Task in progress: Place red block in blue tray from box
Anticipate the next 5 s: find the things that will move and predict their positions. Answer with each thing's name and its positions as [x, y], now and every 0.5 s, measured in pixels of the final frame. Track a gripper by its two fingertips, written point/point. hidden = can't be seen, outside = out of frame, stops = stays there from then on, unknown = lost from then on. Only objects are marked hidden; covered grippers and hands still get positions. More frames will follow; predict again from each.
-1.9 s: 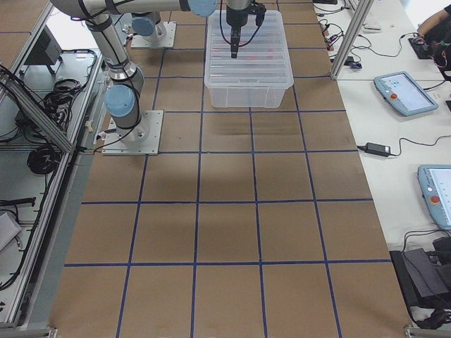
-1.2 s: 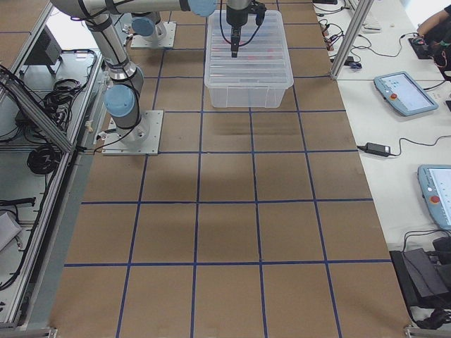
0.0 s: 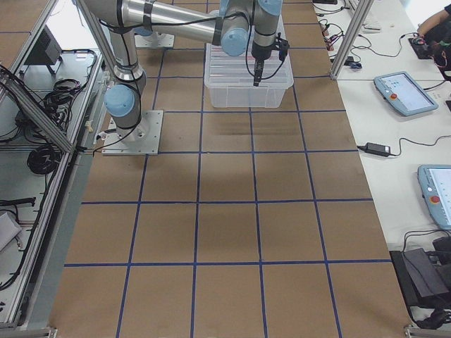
clear plastic box lid: [247, 46] [247, 46] [247, 46] [248, 47] [249, 49] [249, 55] [249, 61] [249, 66] [249, 69] stops
robot's right gripper: [258, 70]/[256, 85] [259, 78]/[257, 93] [259, 82]/[257, 97] [259, 84]/[257, 99] [260, 86]/[259, 101] [263, 93]/[263, 108] [264, 102]/[265, 117] [265, 109]/[266, 126] [265, 113]/[266, 129] stops

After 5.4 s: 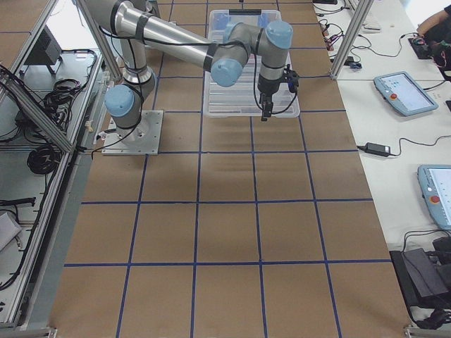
robot's left gripper: outside/[242, 0] [242, 14]/[243, 22] [241, 24]/[243, 32] [240, 27]/[242, 36] [239, 31]/[240, 39] [239, 34]/[240, 42] [238, 35]/[239, 43] [237, 37]/[238, 45] [237, 38]/[238, 46] stops
robot's right gripper: [263, 105]/[264, 121] [245, 80]/[244, 97] [239, 76]/[238, 92] [236, 72]/[236, 87] stops

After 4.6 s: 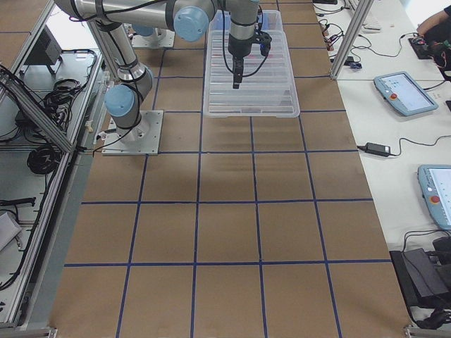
robot's left gripper: [237, 38]/[237, 46] [238, 41]/[238, 49] [239, 44]/[239, 48] [242, 39]/[242, 42] [244, 23]/[244, 26] [245, 0]/[246, 3] [244, 5]/[244, 7] [241, 18]/[241, 20] [243, 10]/[242, 15] outside outside
robot's right gripper: [236, 73]/[236, 88] [236, 73]/[236, 88] [236, 73]/[236, 88] [236, 73]/[236, 88] [235, 72]/[236, 88] [236, 74]/[236, 90] [239, 89]/[239, 106] [249, 114]/[251, 133] [247, 121]/[249, 140] stops

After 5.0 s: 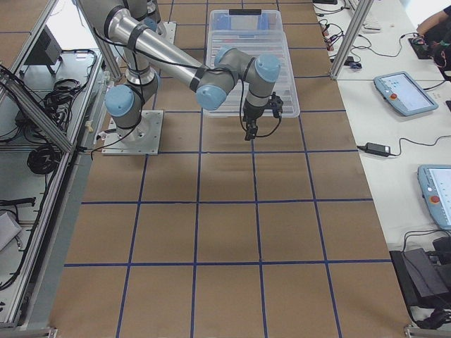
clear plastic box lid: [249, 71] [249, 66] [249, 61] [249, 56] [248, 52] [248, 48] stops
robot's right gripper: [245, 122]/[247, 140] [246, 118]/[248, 135] [247, 109]/[249, 125] [248, 98]/[248, 113] [247, 92]/[248, 106] [247, 90]/[248, 105] [248, 89]/[249, 104] [248, 74]/[248, 89] [236, 55]/[234, 70] [234, 53]/[232, 67] [233, 52]/[231, 66]

